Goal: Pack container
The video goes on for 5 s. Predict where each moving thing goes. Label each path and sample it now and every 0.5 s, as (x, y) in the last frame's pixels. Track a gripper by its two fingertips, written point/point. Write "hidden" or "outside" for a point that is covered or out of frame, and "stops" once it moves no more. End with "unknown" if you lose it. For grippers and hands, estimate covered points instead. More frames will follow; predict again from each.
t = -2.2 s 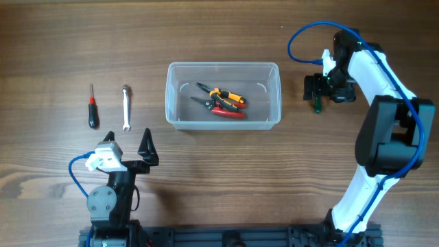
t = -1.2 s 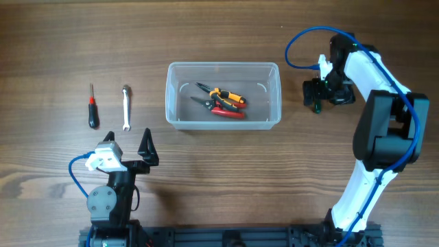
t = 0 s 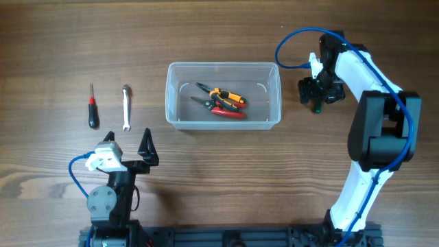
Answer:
green-handled screwdriver: (318, 95) (318, 95) (316, 95) (325, 62) (276, 48) hidden hidden (232, 97) (225, 106) (212, 107) (199, 109)
robot's right gripper: (303, 102)/(325, 100) (309, 101)/(319, 100) (313, 101)/(317, 101) (322, 68)/(325, 68) (268, 49)/(270, 46) (228, 70)/(230, 67) (228, 90)/(230, 88) (230, 106)/(233, 102) (226, 107)/(234, 97) (229, 62)/(252, 45) (315, 22)/(358, 22)

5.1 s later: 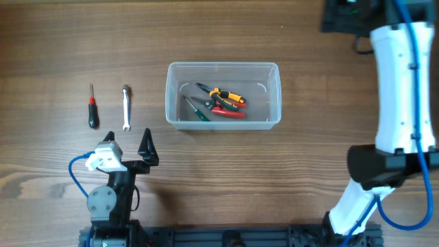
robot's left gripper: (113, 133)/(147, 130) (113, 133)/(147, 130) (113, 133)/(147, 130) (113, 133)/(147, 130) (108, 133)/(142, 129) (74, 110)/(110, 97) (60, 75)/(95, 61) (75, 79)/(109, 71) (98, 89)/(131, 86) (106, 94)/(137, 91) (113, 94)/(142, 90)
robot's right gripper: (336, 22)/(379, 27) (403, 29)/outside (398, 60)/(433, 80) (394, 58)/(427, 78) (399, 48)/(432, 68) stops

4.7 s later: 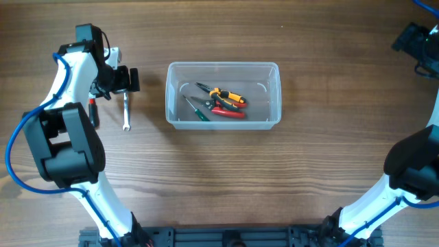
silver wrench: (126, 108) (126, 108) (126, 108) (126, 108) (126, 108) (126, 108) (126, 108) (126, 108) (127, 108) (126, 95) (141, 67)
robot's left gripper: (110, 93)/(140, 89) (111, 95)/(141, 91) (121, 103)/(151, 102) (112, 106)/(142, 103) (112, 106)/(142, 103) (115, 106)/(141, 103) (122, 106)/(135, 104) (125, 106)/(131, 106) (128, 106)/(129, 106) (127, 105)/(128, 105) (140, 63)/(140, 63)

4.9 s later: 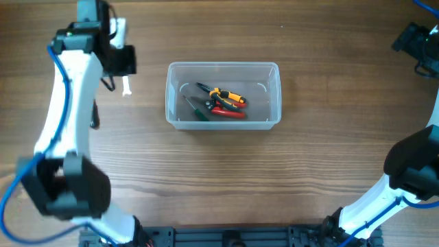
silver wrench: (125, 69) (188, 67) (210, 78) (214, 90) (214, 95) (213, 100) (208, 104) (204, 106) stops
robot's left gripper: (127, 67)/(127, 67) (199, 72)/(199, 72) (214, 74)/(215, 74) (217, 93)/(217, 94) (217, 96)/(219, 97) (217, 100)/(218, 101) (212, 91)/(225, 103) (204, 33)/(234, 57) (105, 50)/(148, 54) (55, 84)/(96, 72) (77, 104)/(113, 99)

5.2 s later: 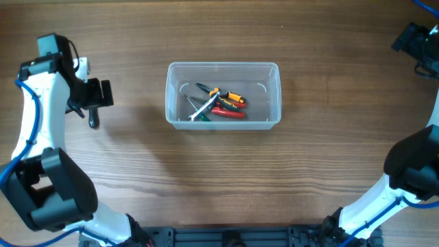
robot's left gripper: (74, 108)/(109, 102) (81, 114)/(113, 107) (84, 114)/(115, 108) (82, 114)/(113, 107) (80, 114)/(110, 106) (81, 117)/(111, 109) (79, 119)/(110, 111) (79, 119)/(110, 111) (88, 114)/(106, 110) (94, 112)/(100, 111) (95, 112)/(98, 111)

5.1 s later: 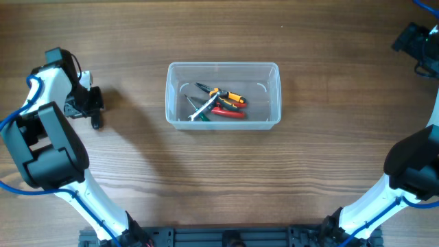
red and black screwdriver: (94, 106) (104, 57) (185, 58) (209, 69) (212, 84) (209, 94) (210, 100) (208, 104) (203, 108) stops
robot's left gripper: (96, 114)/(98, 113) (102, 53)/(104, 53) (196, 61)/(197, 63) (207, 76)/(208, 77) (209, 89)/(210, 90) (210, 97)/(211, 97) (209, 105)/(210, 106) (208, 102)/(211, 105) (205, 96)/(214, 106) (194, 71)/(216, 87) (164, 38)/(196, 59)

